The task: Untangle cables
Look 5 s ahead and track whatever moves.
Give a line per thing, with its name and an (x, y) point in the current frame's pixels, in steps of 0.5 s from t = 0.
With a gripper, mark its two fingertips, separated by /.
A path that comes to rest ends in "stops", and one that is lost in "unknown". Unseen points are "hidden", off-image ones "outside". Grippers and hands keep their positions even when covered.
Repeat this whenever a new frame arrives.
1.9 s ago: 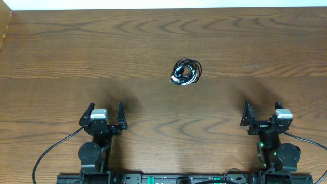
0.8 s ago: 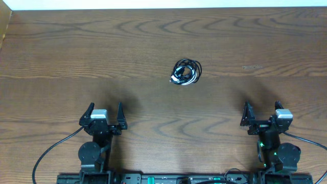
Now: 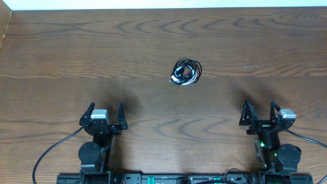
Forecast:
white cable: (184, 76) (184, 76) (184, 76) (184, 76) (184, 76) (181, 76) (176, 75) (175, 74) (174, 72) (173, 73) (173, 80)
black cable: (186, 71) (186, 71) (186, 71) (186, 71) (186, 71) (183, 70) (178, 69) (177, 69) (176, 67) (175, 70) (176, 77)
black cable: (187, 72) (187, 72) (187, 72) (187, 72) (187, 72) (184, 71) (180, 71) (180, 70) (179, 70) (179, 74) (182, 86)
robot's left gripper: (95, 104)/(121, 104) (105, 94)/(132, 105) (112, 83)/(137, 89) (127, 83)/(146, 80) (133, 90)/(150, 83) (137, 86)/(154, 80) (143, 86)/(160, 82) (143, 86)/(160, 82) (143, 86)/(160, 82) (152, 83)/(166, 77) (160, 77)/(169, 75)
robot's right gripper: (246, 101)/(270, 102) (254, 100)/(277, 93) (247, 72)/(276, 69) (199, 69)/(217, 66) (190, 76)/(208, 73) (184, 70)/(191, 67) (182, 67)/(186, 65) (170, 65)/(184, 53) (176, 69)/(180, 66) (181, 52)/(181, 52) (183, 68)/(183, 68)

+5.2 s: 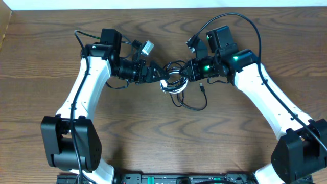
white cable: (174, 83) (171, 90) (172, 86) (172, 77) (170, 63) (170, 61) (169, 67) (169, 72) (174, 77) (187, 81) (199, 79)
black cable: (176, 80) (173, 84) (173, 78) (173, 69) (173, 58) (173, 56) (174, 64) (175, 72) (180, 74) (184, 73) (178, 75)
black cable: (183, 90) (182, 92) (181, 91) (181, 84) (182, 71) (181, 66) (176, 74) (172, 82) (173, 85) (180, 83) (188, 88)
robot's left gripper: (159, 77)/(169, 77) (169, 73)/(171, 73) (172, 61)/(173, 61) (184, 41)/(184, 41) (185, 35)/(185, 34) (186, 33)/(186, 32) (159, 48)/(159, 47) (161, 46)/(161, 45) (169, 36)/(169, 35) (161, 40)/(161, 39) (139, 76)/(139, 75)
robot's right gripper: (181, 72)/(181, 72) (176, 76)/(176, 76) (194, 78)/(203, 78) (179, 78)/(189, 77) (179, 65)/(191, 68) (182, 66)/(182, 66) (199, 60)/(199, 60) (196, 64)/(210, 66) (165, 75)/(176, 77) (181, 79)/(181, 79) (216, 60)/(216, 60)

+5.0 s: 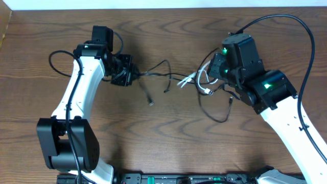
white cable: (199, 79) (204, 50) (201, 110) (201, 110) (202, 103) (207, 73) (196, 89) (195, 89) (195, 88) (193, 86) (183, 74)
black cable: (178, 75) (179, 59) (181, 92) (182, 90) (176, 90) (165, 74) (170, 75) (169, 79) (168, 83) (167, 87) (166, 88)
black cable: (188, 88) (166, 73) (173, 94) (175, 94) (169, 93) (164, 78) (168, 84) (167, 88) (165, 91) (163, 95) (161, 99)
robot's left gripper: (139, 76)/(139, 75) (129, 83)/(129, 82) (145, 71)/(146, 70) (140, 74)/(141, 74) (135, 77)/(136, 77) (118, 85)/(119, 84) (117, 90)/(129, 77) (131, 86)/(150, 76) (158, 84)/(178, 80) (182, 81)/(183, 80) (193, 31)/(194, 31)
robot's right gripper: (216, 60)/(216, 60) (242, 22)/(245, 23) (225, 54)/(245, 61) (194, 86)/(214, 89) (194, 97)/(194, 97) (266, 36)/(266, 36) (224, 63)/(237, 65) (193, 72)/(214, 74) (220, 69)/(241, 80) (222, 72)/(243, 82) (207, 74)/(229, 81)

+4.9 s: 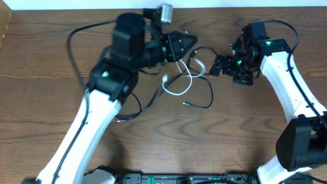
white cable: (184, 76) (177, 67) (177, 75) (168, 93) (193, 87) (179, 79) (175, 78) (178, 81) (188, 75) (201, 62) (237, 52)
robot's left gripper: (195, 38)/(196, 38) (186, 29)/(187, 29) (175, 41)/(176, 41) (173, 67)/(174, 66) (185, 66)/(185, 66) (171, 56)/(171, 55) (176, 52)/(176, 51) (176, 54)/(176, 53) (159, 77)/(160, 65) (149, 82)/(157, 64) (134, 89)/(150, 72)
robot's right gripper: (210, 73)/(232, 81) (191, 66)/(208, 71) (187, 63)/(197, 64) (207, 59)/(222, 66) (202, 62)/(214, 70) (188, 67)/(193, 65) (179, 65)/(182, 59) (175, 64)/(175, 64) (179, 62)/(179, 62) (187, 53)/(187, 53) (234, 37)/(234, 37)

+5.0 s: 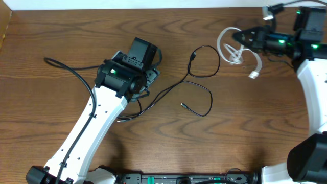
white cable: (237, 52) (227, 77) (232, 68) (281, 45) hidden hidden hidden hidden hidden hidden hidden
robot's left gripper: (134, 89)/(150, 72) (112, 87)/(139, 77) (109, 90)/(136, 81) (112, 92)/(139, 84) (115, 94)/(142, 85) (118, 94)/(145, 85) (119, 95)/(146, 86) (120, 95)/(147, 86) stops
robot's right gripper: (234, 37)/(234, 37) (230, 56)/(230, 56) (224, 52)/(224, 52) (325, 28)/(325, 28) outside outside outside outside outside outside outside

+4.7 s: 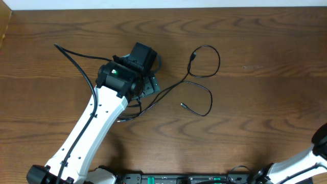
robot's left gripper: (123, 95)/(149, 86) (123, 95)/(149, 86) (123, 95)/(149, 86) (123, 95)/(149, 86) (123, 95)/(149, 86) (123, 95)/(150, 85) (123, 94)/(150, 85) (125, 95)/(151, 85) (96, 102)/(119, 85) (91, 107)/(113, 89) (79, 113)/(99, 92)
robot's right gripper: outside outside outside outside outside outside outside outside (283, 45)/(289, 62) (192, 78)/(213, 76) (146, 87)/(169, 80)

